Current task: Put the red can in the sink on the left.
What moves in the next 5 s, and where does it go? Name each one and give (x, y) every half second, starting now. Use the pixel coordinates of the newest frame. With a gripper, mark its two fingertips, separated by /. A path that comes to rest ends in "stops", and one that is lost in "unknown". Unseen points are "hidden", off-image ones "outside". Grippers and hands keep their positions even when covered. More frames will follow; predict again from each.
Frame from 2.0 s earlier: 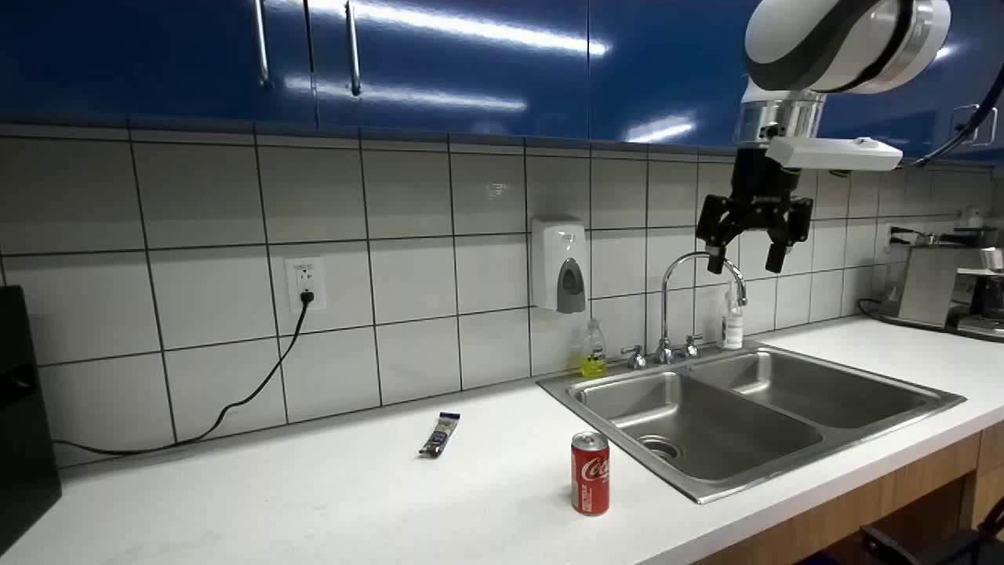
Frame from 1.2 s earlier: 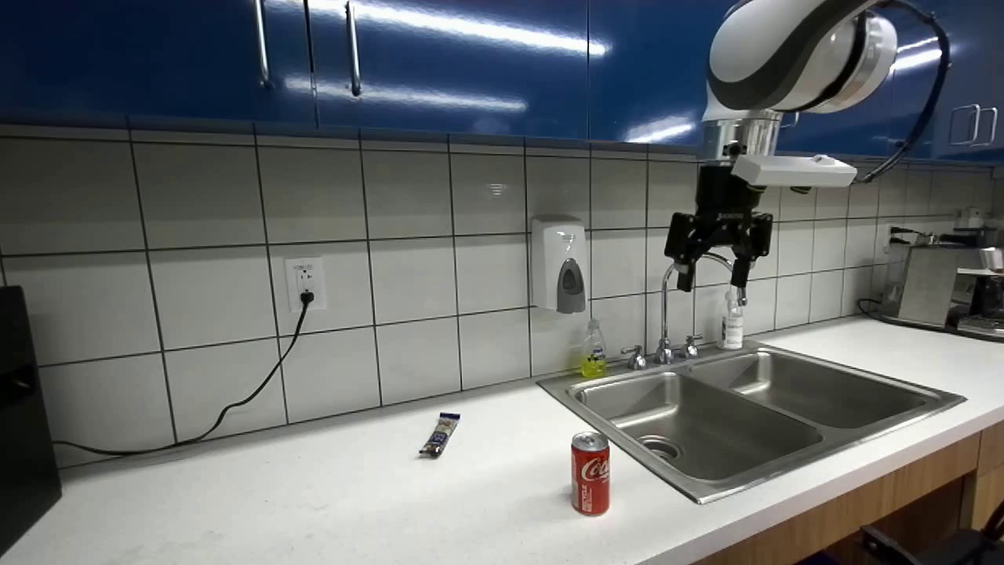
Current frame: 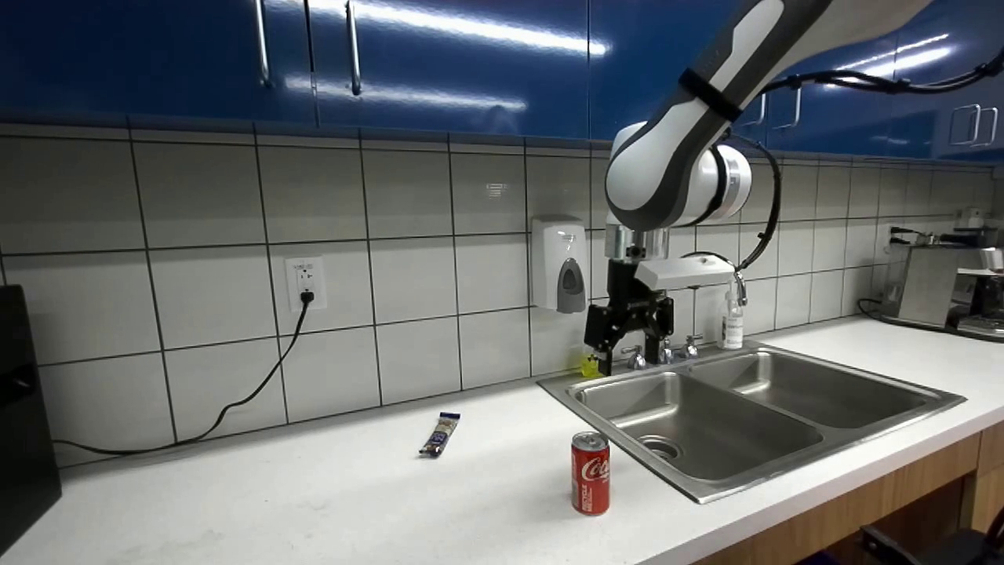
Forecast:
red Coca-Cola can: (590, 474) (590, 474) (590, 474) (590, 474) (590, 474) (590, 474) (590, 474) (590, 474) (590, 474) (590, 469) (588, 444)
gripper: (647, 361)/(607, 372) (646, 396)/(606, 412) (632, 427)/(593, 447) (617, 436)/(579, 456) (610, 440)/(573, 460) (608, 439)/(571, 458) (606, 443)/(569, 462) (608, 447)/(571, 465) (603, 454)/(574, 468) (600, 454)/(575, 466) (598, 432)/(573, 444)

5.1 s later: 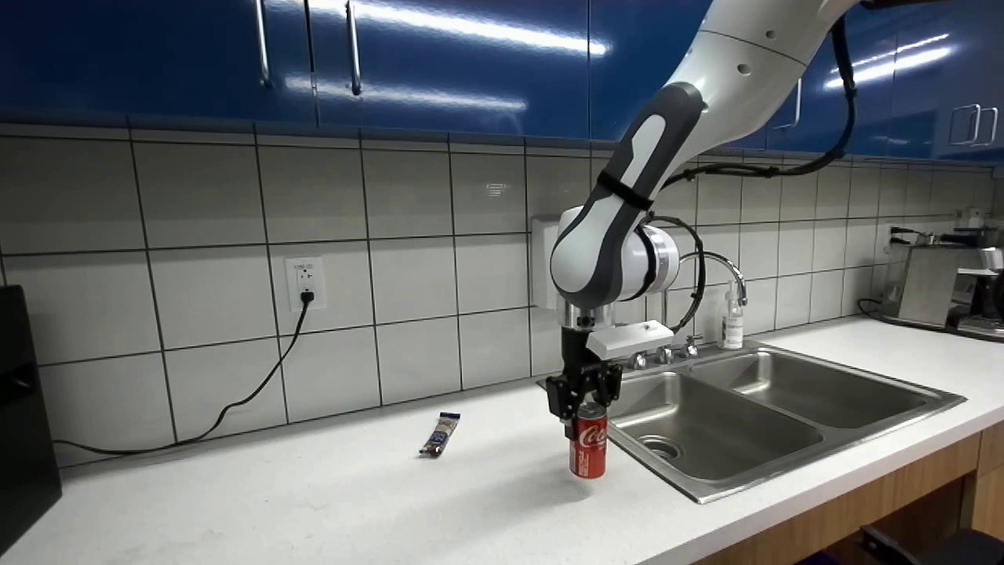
red Coca-Cola can: (588, 441) (600, 413) (639, 393) (679, 381) (695, 381) (696, 404) (704, 429) (714, 448) (712, 460) stops
gripper: (597, 427)/(573, 439) (602, 399)/(577, 408) (648, 382)/(621, 388) (693, 372)/(665, 376) (707, 375)/(679, 378) (707, 397)/(680, 399) (720, 422)/(692, 424) (728, 442)/(699, 444) (727, 459)/(698, 460) (720, 460)/(692, 462) (727, 455)/(685, 457)

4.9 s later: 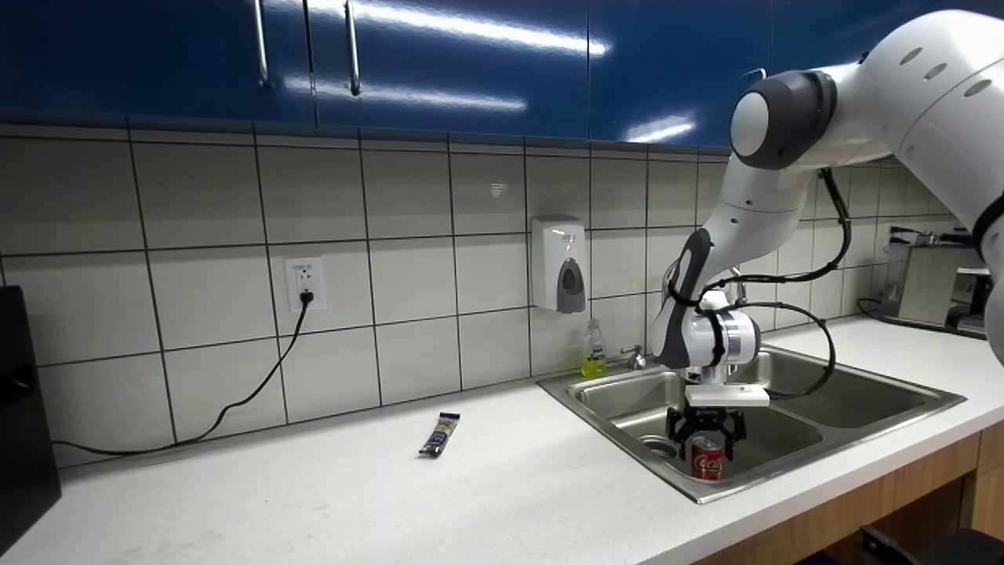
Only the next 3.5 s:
gripper: (727, 458)/(685, 460) (727, 430)/(685, 432) (726, 408)/(685, 409) (720, 399)/(682, 403) (732, 393)/(694, 399) (748, 400)/(712, 410) (766, 399)/(733, 410) unknown

